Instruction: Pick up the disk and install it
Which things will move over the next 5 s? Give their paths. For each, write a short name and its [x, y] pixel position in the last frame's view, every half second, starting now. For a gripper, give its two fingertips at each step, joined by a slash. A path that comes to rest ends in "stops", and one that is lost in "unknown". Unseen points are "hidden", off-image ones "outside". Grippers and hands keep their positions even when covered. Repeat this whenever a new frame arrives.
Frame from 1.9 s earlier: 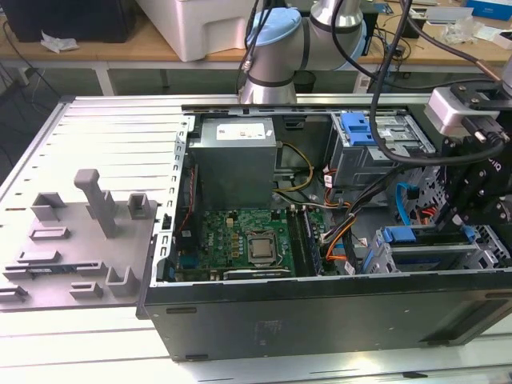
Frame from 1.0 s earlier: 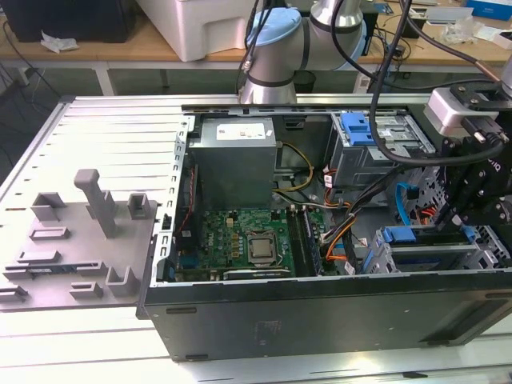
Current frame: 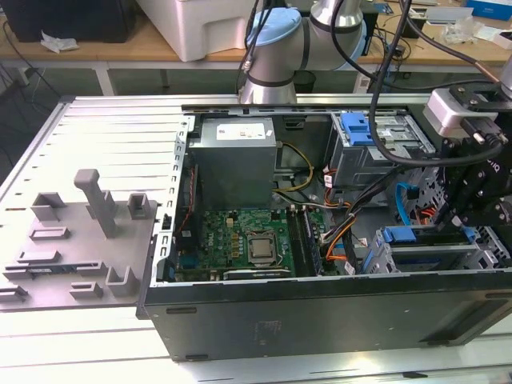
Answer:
gripper: [443, 224]/[446, 230] [442, 217]/[452, 234] [443, 214]/[454, 231] [439, 199]/[448, 214] [435, 192]/[445, 207] [435, 192]/[445, 207] [435, 192]/[445, 207] [435, 192]/[445, 207] [435, 192]/[445, 207] [429, 185]/[439, 199] [424, 181]/[434, 195]

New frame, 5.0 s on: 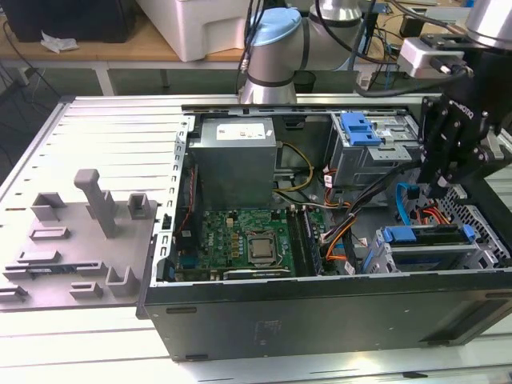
gripper: [424, 181]/[434, 195] [422, 178]/[432, 190] [424, 178]/[435, 190] [423, 178]/[433, 191] [418, 178]/[428, 191] [410, 179]/[419, 192] [411, 180]/[420, 193] [411, 181]/[420, 194] stops

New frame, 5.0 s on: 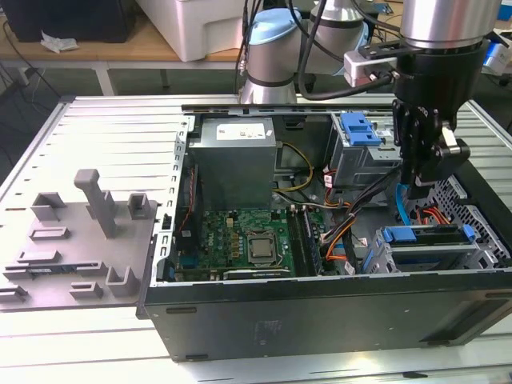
gripper: [409, 184]/[417, 196] [408, 184]/[416, 197] [406, 185]/[414, 198] [405, 186]/[412, 199] [404, 187]/[412, 199] [404, 187]/[412, 199] [403, 184]/[410, 195] [405, 188]/[407, 191] [405, 188]/[407, 191] [405, 189]/[407, 191] [410, 191]/[411, 194]

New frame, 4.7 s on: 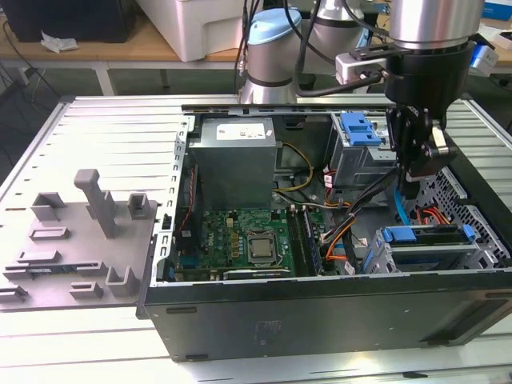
gripper: [407, 190]/[409, 192] [411, 193]/[413, 196] [414, 198]/[416, 201] [418, 201]/[420, 204] [423, 204]/[425, 207] [423, 203]/[425, 206] [423, 205]/[425, 208] [422, 206]/[424, 210] [425, 209]/[428, 212] stops

